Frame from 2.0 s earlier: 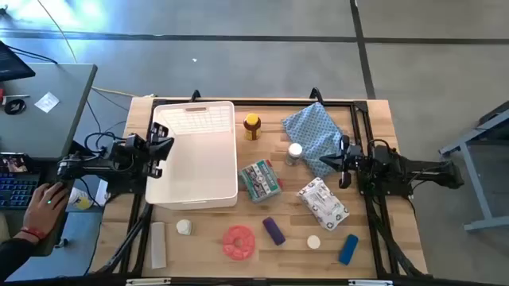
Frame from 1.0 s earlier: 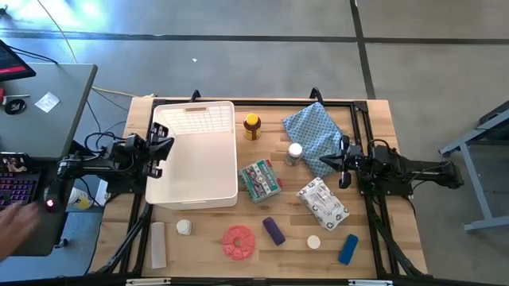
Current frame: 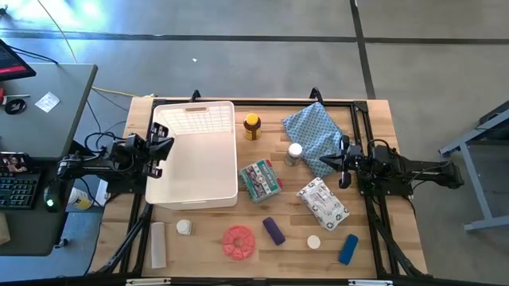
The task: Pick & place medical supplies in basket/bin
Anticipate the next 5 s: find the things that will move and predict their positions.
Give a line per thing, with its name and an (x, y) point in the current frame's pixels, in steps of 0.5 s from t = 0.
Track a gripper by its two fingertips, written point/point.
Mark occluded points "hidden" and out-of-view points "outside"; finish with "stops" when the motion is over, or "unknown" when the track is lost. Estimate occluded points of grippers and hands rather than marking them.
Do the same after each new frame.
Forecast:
robot's left gripper: (175, 141)/(174, 143) (175, 141)/(174, 143) (175, 140)/(174, 143) (174, 139)/(173, 141) (163, 118)/(162, 119) (156, 92)/(156, 92) (173, 78)/(174, 79) (186, 76)/(187, 77) (199, 80)/(200, 81) (188, 77)/(189, 78) (183, 93)/(185, 94)
robot's right gripper: (319, 158)/(319, 158) (319, 158)/(319, 158) (319, 158)/(319, 158) (319, 158)/(319, 158) (327, 149)/(327, 149) (358, 109)/(358, 109) (335, 86)/(335, 86) (328, 79)/(328, 79) (317, 85)/(317, 85) (275, 99)/(277, 96) (250, 102)/(255, 95)

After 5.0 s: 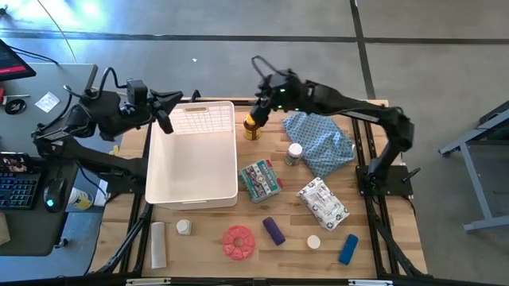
brown bottle with yellow cap: (252, 127) (252, 127) (252, 127) (252, 127) (252, 127) (252, 126) (253, 116) (258, 95) (232, 102) (213, 117) (208, 141)
robot's left gripper: (182, 93)/(184, 94) (171, 97)/(173, 98) (177, 96)/(178, 98) (193, 119)/(194, 120) (203, 126)/(204, 128) (202, 129)/(203, 130) (202, 129)/(203, 130) (200, 123)/(200, 125) (183, 93)/(184, 95) (180, 100)/(181, 101) (196, 119)/(197, 120)
robot's right gripper: (249, 103)/(254, 96) (248, 122)/(254, 110) (250, 119)/(256, 108) (249, 123)/(254, 112) (249, 123)/(254, 112) (249, 121)/(253, 113) (251, 113)/(256, 105) (261, 92)/(268, 82) (237, 84)/(244, 73) (212, 121)/(216, 109) (208, 142)/(210, 131)

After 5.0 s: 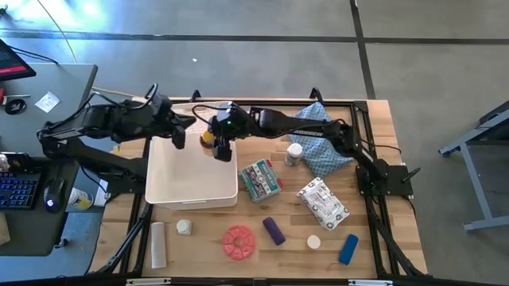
brown bottle with yellow cap: (208, 141) (204, 153) (205, 168) (207, 169) (210, 171) (211, 172) (211, 172) (211, 172) (211, 172) (213, 174) (216, 181)
robot's left gripper: (196, 119)/(197, 120) (198, 118)/(199, 119) (188, 100)/(189, 101) (191, 103)/(191, 104) (192, 111)/(192, 112) (189, 128)/(190, 129) (201, 144)/(202, 146) (196, 145)/(197, 147) (201, 155)/(201, 157) (211, 160)/(211, 162) (214, 168)/(215, 169)
robot's right gripper: (208, 142)/(210, 131) (203, 152)/(204, 141) (205, 167)/(205, 156) (206, 169)/(206, 158) (203, 166)/(203, 151) (208, 139)/(210, 122) (234, 109)/(240, 94) (245, 109)/(250, 95) (252, 114)/(256, 102) (255, 116)/(259, 105) (256, 115)/(259, 105)

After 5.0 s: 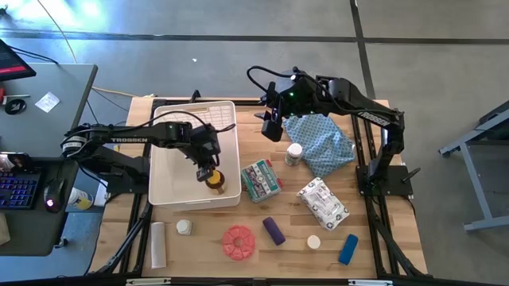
brown bottle with yellow cap: (216, 181) (216, 182) (223, 188) (230, 192) (229, 194) (226, 193) stops
robot's left gripper: (214, 168)/(215, 169) (201, 162)/(202, 164) (217, 181)/(218, 182) (224, 186)/(224, 187) (230, 184)/(230, 185) (203, 182)/(203, 183) (189, 164)/(189, 166) (180, 160)/(181, 162) (179, 137)/(182, 139) (168, 124)/(182, 128) (150, 117)/(165, 119)
robot's right gripper: (256, 115)/(259, 105) (256, 116)/(259, 107) (255, 115)/(257, 107) (255, 115)/(257, 107) (255, 114)/(257, 106) (254, 116)/(257, 108) (254, 116)/(257, 108) (262, 115)/(265, 108) (258, 110)/(261, 102) (260, 114)/(262, 106) (266, 119)/(268, 111)

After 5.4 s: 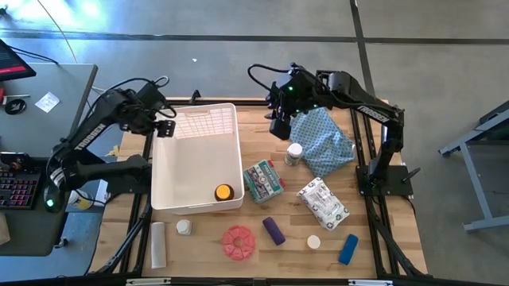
brown bottle with yellow cap: (224, 193) (220, 191) (211, 199) stops
white bottle with green label: (293, 154) (293, 154) (293, 154) (293, 154) (293, 154) (293, 154) (293, 154) (293, 154) (290, 152) (283, 147) (259, 126)
white plastic basket: (197, 158) (192, 156) (187, 160) stops
robot's left gripper: (151, 132)/(165, 134) (150, 128)/(155, 129) (153, 125)/(157, 127) (152, 124)/(156, 126) (152, 105)/(157, 107) (161, 102)/(165, 103) (162, 101)/(166, 103) (169, 100)/(172, 102) (170, 100)/(173, 101) (179, 106)/(181, 108) (176, 104)/(179, 106)
robot's right gripper: (266, 117)/(268, 110) (266, 117)/(268, 109) (266, 117)/(268, 109) (265, 118)/(268, 110) (268, 115)/(271, 108) (285, 141)/(289, 134) (288, 154)/(299, 144) (288, 156)/(302, 145) (290, 157)/(301, 148) (293, 154)/(300, 147) (265, 125)/(273, 118)

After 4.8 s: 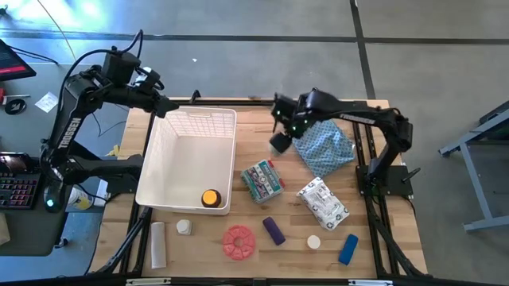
white bottle with green label: (279, 145) (244, 128) (218, 132) (221, 127) (223, 127) (225, 126) (226, 126) (223, 125) (213, 126) (205, 130) (209, 141)
robot's left gripper: (176, 105)/(179, 106) (177, 100)/(180, 101) (184, 99)/(186, 101) (199, 99)/(201, 111) (225, 117)/(226, 137) (225, 117)/(228, 138) (229, 118)/(232, 137) (228, 119)/(231, 135) (210, 110)/(217, 124) (205, 124)/(213, 134) (210, 139)/(219, 148)
robot's right gripper: (279, 143)/(287, 137) (247, 120)/(254, 113) (227, 133)/(234, 124) (231, 124)/(238, 118) (233, 126)/(239, 120) (233, 127)/(239, 121) (232, 125)/(238, 119) (233, 127)/(239, 120) (237, 124)/(243, 116) (238, 120)/(245, 112) (238, 120)/(245, 112)

